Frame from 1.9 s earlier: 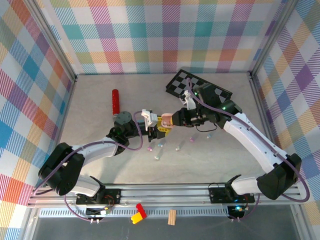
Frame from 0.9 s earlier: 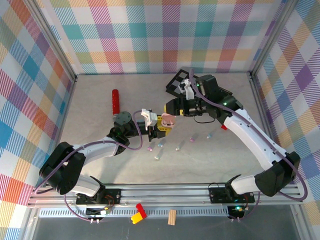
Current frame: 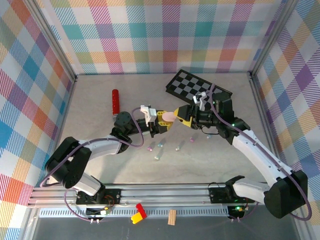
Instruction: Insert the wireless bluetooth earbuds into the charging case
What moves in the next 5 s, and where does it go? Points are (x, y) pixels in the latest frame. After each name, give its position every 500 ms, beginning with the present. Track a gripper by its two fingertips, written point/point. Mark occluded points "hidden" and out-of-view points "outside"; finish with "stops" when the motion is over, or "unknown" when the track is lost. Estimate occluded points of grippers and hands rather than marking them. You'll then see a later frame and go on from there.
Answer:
pink charging case: (169, 117) (171, 115) (174, 113) (169, 112) (164, 111) (159, 109) stops
mint green charging case: (145, 130) (145, 130) (145, 130) (145, 130) (145, 130) (145, 130) hidden hidden hidden hidden (159, 122)
robot's left gripper: (171, 116)/(173, 122) (174, 114)/(175, 120) (172, 110)/(175, 124) (157, 115)/(165, 132) (137, 121)/(152, 131) (134, 123)/(149, 133) (135, 121)/(148, 131) (140, 128)/(148, 137) (143, 130)/(148, 137) (146, 128)/(149, 133) (155, 124)/(159, 129)
robot's right gripper: (175, 113)/(179, 119) (173, 112)/(175, 117) (175, 112)/(176, 114) (182, 116)/(184, 118) (162, 111)/(165, 113) (158, 104)/(166, 110) (170, 109)/(180, 113) (180, 115)/(192, 119) (182, 115)/(194, 119) (181, 116)/(192, 121) (172, 119)/(179, 125)

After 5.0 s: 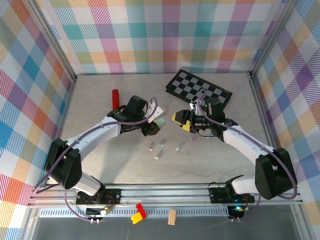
mint green charging case: (159, 122) (162, 125) (163, 124) (175, 113) (176, 107) (173, 107) stops
robot's left gripper: (155, 124)/(159, 128) (159, 126)/(162, 131) (158, 124)/(163, 132) (156, 113)/(165, 127) (162, 107)/(169, 123) (170, 101)/(173, 117) (171, 101)/(173, 115) (172, 102)/(173, 113) (173, 103)/(174, 114) stops
robot's right gripper: (173, 119)/(179, 125) (163, 121)/(168, 126) (164, 124)/(166, 126) (178, 112)/(179, 114) (180, 106)/(179, 108) (177, 107)/(176, 109) stops

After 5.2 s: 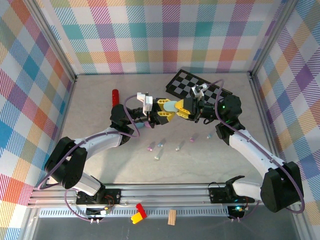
mint green charging case: (171, 106) (170, 109) (170, 112) (169, 116) (168, 116) (168, 116) (167, 116) (163, 113) (159, 110) stops
robot's left gripper: (174, 105)/(174, 113) (173, 108)/(173, 115) (170, 115)/(171, 122) (170, 116)/(171, 122) (169, 117)/(170, 123) (170, 120)/(170, 126) (169, 119)/(169, 125) (163, 115)/(164, 121) (161, 113)/(162, 119) stops
robot's right gripper: (175, 106)/(174, 109) (177, 99)/(178, 106) (169, 120)/(178, 108) (168, 118)/(179, 105) (169, 117)/(181, 103) (170, 106)/(184, 93) (172, 106)/(185, 94) (198, 115)/(208, 117) (185, 139)/(191, 143) (176, 143)/(182, 147) (176, 144)/(181, 147)

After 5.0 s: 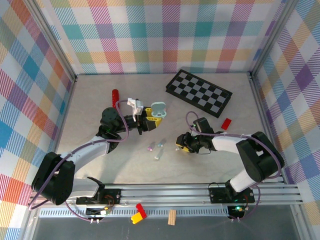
mint green earbud: (178, 149) (177, 149) (175, 148) (174, 149) (174, 149) hidden hidden hidden (165, 115) (163, 116) (163, 117)
robot's right gripper: (176, 144)/(181, 147) (175, 144)/(179, 147) (174, 144)/(177, 147) (173, 145)/(176, 147) (172, 147)/(174, 148) (183, 136)/(185, 137) (200, 133)/(203, 134) (187, 121)/(189, 121) (168, 114)/(170, 112) (164, 115)/(166, 113) (164, 117)/(166, 115)

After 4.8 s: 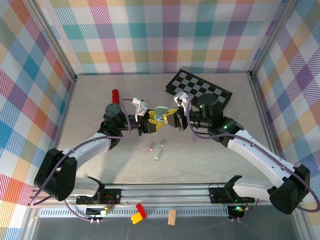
mint green charging case: (162, 114) (161, 113) (155, 106) (150, 104) (147, 106) (145, 105) (143, 103) (138, 100) stops
mint green earbud: (163, 118) (163, 117) (158, 109) (154, 106) (151, 108) (149, 106) (147, 104) (142, 101) stops
mint green earbud: (157, 158) (157, 158) (157, 158) (157, 158) hidden hidden (155, 156) (154, 157) (155, 157) (166, 155) (177, 153)
robot's left gripper: (163, 118)/(163, 123) (163, 117)/(163, 122) (156, 109)/(158, 114) (152, 107)/(154, 112) (149, 109)/(151, 114) (148, 109)/(151, 114) (144, 105)/(148, 111) (139, 102)/(143, 107) stops
robot's right gripper: (164, 116)/(166, 115) (163, 118)/(168, 112) (175, 126)/(183, 123) (168, 146)/(175, 148) (154, 157)/(161, 160) (149, 153)/(157, 157) (149, 150)/(156, 153) (152, 154)/(159, 154) (154, 155)/(157, 155) (159, 152)/(161, 152) (180, 150)/(182, 150)

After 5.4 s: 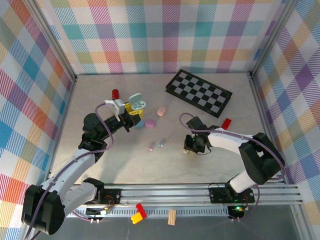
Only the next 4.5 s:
mint green charging case: (137, 102) (137, 102) (137, 102) (138, 103) (138, 104) (138, 105) (138, 105) (136, 104) (132, 101) (124, 97)
mint green earbud: (142, 104) (142, 104) (142, 104) (142, 105) (142, 106) (142, 106) (142, 106) (140, 105) (136, 102) (129, 98)
mint green earbud: (186, 151) (186, 152) (186, 152) hidden hidden hidden (179, 157) (176, 158) hidden hidden
robot's left gripper: (138, 105)/(142, 109) (138, 105)/(142, 110) (138, 106)/(142, 110) (139, 107)/(142, 111) (139, 108)/(142, 112) (139, 108)/(142, 112) (138, 108)/(142, 112) (138, 107)/(142, 111) (133, 104)/(138, 108) (126, 101)/(130, 104)
robot's right gripper: (186, 148)/(189, 149) (189, 143)/(196, 144) (187, 150)/(190, 150) (185, 151)/(186, 151) (181, 153)/(185, 154) (180, 154)/(186, 155) (175, 154)/(182, 155) (168, 157)/(175, 159) (168, 159)/(176, 159) (168, 153)/(174, 150)

